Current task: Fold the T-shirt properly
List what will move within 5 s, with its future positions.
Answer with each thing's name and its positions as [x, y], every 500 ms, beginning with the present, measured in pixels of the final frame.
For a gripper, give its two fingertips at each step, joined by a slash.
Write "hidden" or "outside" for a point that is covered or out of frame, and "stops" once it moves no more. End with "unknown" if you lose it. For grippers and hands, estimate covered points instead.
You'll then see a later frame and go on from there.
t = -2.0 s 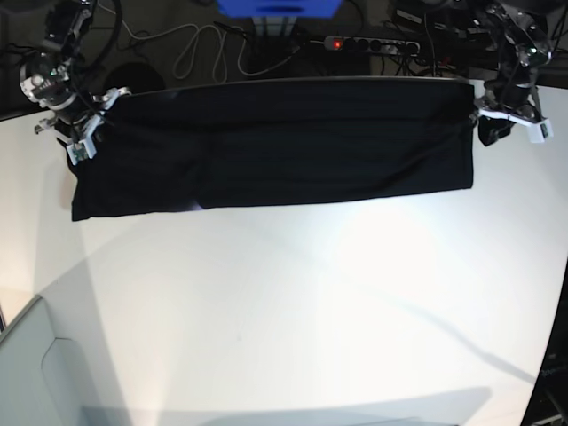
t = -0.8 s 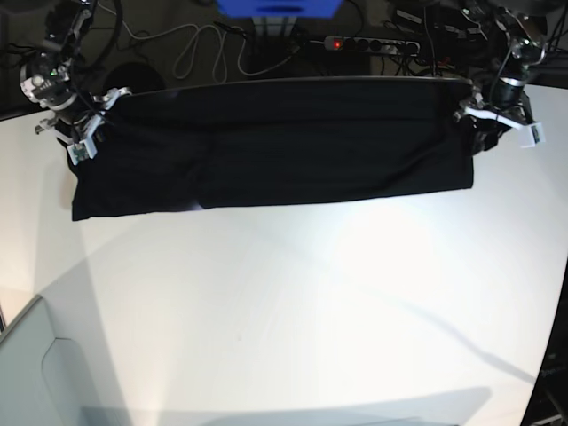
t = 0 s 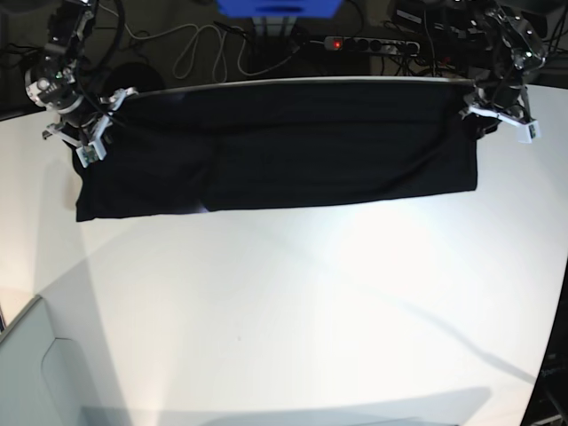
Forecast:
black T-shirt with sun print: [275, 147] [275, 147] [264, 149] [245, 151] [225, 153] [217, 153] stops
robot's left gripper: [493, 130]/[482, 136] [490, 129]/[480, 136] [474, 136]/[471, 138] [398, 177]/[394, 177] [295, 163]/[291, 161] [265, 165]/[261, 163] [248, 164]/[244, 163] [252, 169]/[239, 163] [281, 192]/[253, 174] [419, 189]/[394, 188] [494, 166]/[473, 174]
robot's right gripper: [105, 146]/[104, 147] [105, 146]/[104, 146] [105, 146]/[104, 146] [106, 146]/[105, 146] [106, 146]/[105, 147] [106, 146]/[105, 147] [105, 147]/[104, 147] [104, 147]/[103, 147] [104, 147]/[103, 147] [102, 162]/[77, 171] [90, 164]/[56, 168]

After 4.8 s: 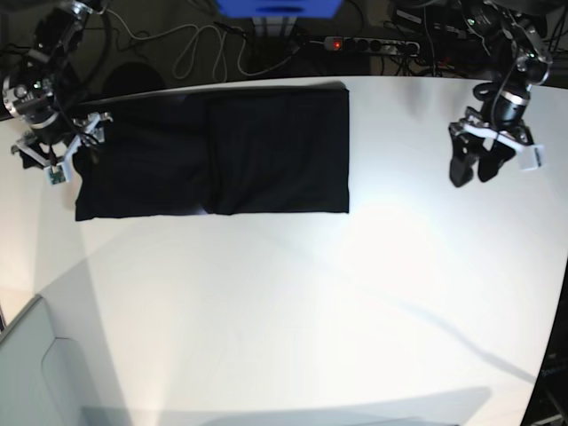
black T-shirt with sun print: [214, 153] [213, 154] [212, 154] [211, 155] [249, 152] [265, 152] [270, 152] [272, 152] stops
robot's left gripper: [491, 178]/[469, 184] [494, 162]/[473, 170] [472, 157]/[452, 165] [395, 166]/[374, 170] [368, 177]/[345, 178] [368, 176]/[345, 177] [370, 176]/[346, 176] [372, 176]/[348, 177] [475, 150]/[451, 157] [521, 130]/[499, 142] [518, 127]/[497, 138]
robot's right gripper: [89, 167]/[53, 175] [95, 165]/[62, 168] [89, 172]/[86, 172] [91, 181]/[87, 183] [204, 171]/[200, 174] [285, 161]/[283, 165] [304, 154]/[301, 158] [315, 144]/[301, 168] [292, 156]/[270, 185] [306, 109]/[287, 134] [334, 102]/[318, 133]

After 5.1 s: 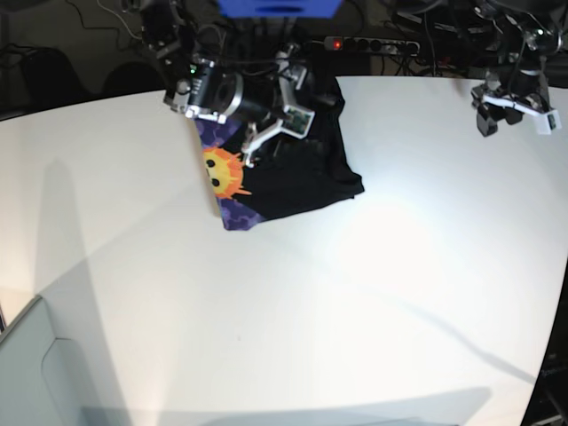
black T-shirt with sun print: [275, 151] [276, 151] [277, 151] [277, 151] [278, 151] [278, 151] [276, 151] [271, 157] [236, 154] [228, 164] [228, 172]
robot's left gripper: [518, 122]/[496, 133] [516, 105]/[494, 116] [510, 107]/[489, 118] [436, 128]/[411, 134] [367, 137]/[343, 141] [360, 133]/[339, 140] [340, 142]/[323, 145] [328, 154]/[323, 154] [277, 185]/[273, 180] [242, 226]/[242, 220] [236, 229]/[238, 217]
robot's right gripper: [327, 118]/[311, 149] [345, 150]/[329, 177] [354, 160]/[337, 189] [298, 152]/[272, 192] [246, 144]/[215, 177] [244, 137]/[214, 171] [218, 147]/[185, 178] [177, 160]/[141, 186] [95, 168]/[54, 177] [69, 152]/[30, 156] [73, 148]/[34, 152]

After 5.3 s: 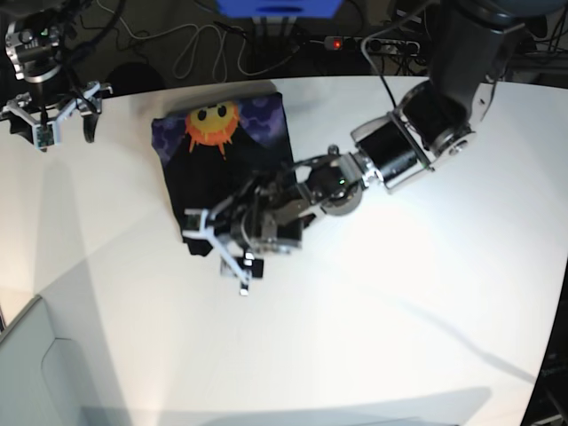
robot's left gripper: [233, 263]/[234, 229] [309, 323]/[294, 289] [485, 241]/[452, 231] [520, 163]/[490, 161] [509, 131]/[480, 130] [503, 120]/[473, 118] [502, 119]/[473, 118] [502, 115]/[473, 113] [502, 73]/[502, 73] [413, 10]/[413, 10] [379, 15]/[379, 15]
robot's right gripper: [77, 148]/[37, 151] [111, 158]/[71, 166] [145, 154]/[107, 164] [142, 152]/[102, 165] [229, 150]/[228, 150] [261, 138]/[260, 139] [232, 151]/[231, 152] [184, 148]/[183, 148] [150, 98]/[149, 98] [161, 22]/[160, 22] [167, 35]/[167, 35]

